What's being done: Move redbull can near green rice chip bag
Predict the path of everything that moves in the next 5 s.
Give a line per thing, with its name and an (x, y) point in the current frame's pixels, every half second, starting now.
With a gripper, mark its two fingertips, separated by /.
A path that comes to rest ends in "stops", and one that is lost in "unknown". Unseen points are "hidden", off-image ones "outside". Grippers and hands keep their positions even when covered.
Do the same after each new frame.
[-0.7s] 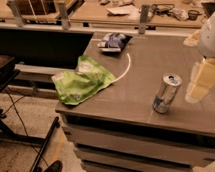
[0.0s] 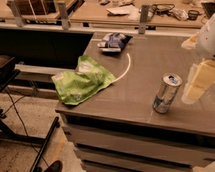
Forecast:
Red Bull can: (167, 93) (167, 93) (167, 93) (166, 93) (163, 91) (147, 82) (131, 74) (125, 76) (118, 77) (114, 78) (114, 78)
robot gripper: (186, 101)/(183, 46) (178, 104)/(178, 56) (168, 101)/(170, 68) (160, 96)/(162, 75) (157, 92)/(158, 76) (141, 83)/(142, 68) (125, 74)/(125, 59) (118, 76)/(118, 59) (111, 79)/(111, 60) (109, 82)/(110, 58) (120, 86)/(122, 52)

